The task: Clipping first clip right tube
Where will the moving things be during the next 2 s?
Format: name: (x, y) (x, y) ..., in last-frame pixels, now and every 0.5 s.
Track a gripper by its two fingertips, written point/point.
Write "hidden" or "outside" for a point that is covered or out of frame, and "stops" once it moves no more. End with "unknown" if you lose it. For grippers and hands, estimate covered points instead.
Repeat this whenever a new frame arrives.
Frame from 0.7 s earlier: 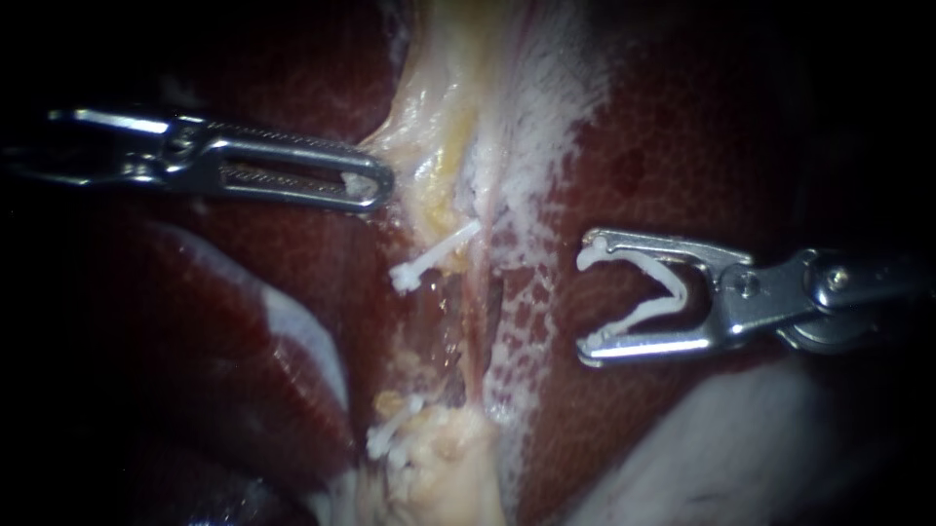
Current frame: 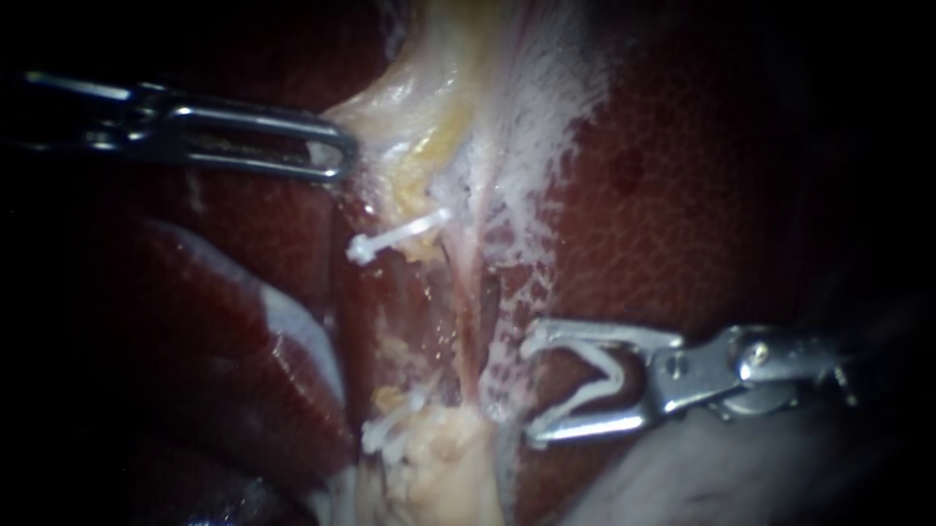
white surgical clip: (579, 378) (511, 398) (467, 389) (450, 400) (447, 414)
pale yellowish gallbladder: (424, 120) (395, 110) stops
left gripper: (355, 159)/(351, 148) (313, 128)/(309, 116) stops
right gripper: (526, 329)/(528, 437) (468, 353)/(460, 449) (426, 345)/(414, 437) (412, 358)/(396, 447) (410, 376)/(392, 459)

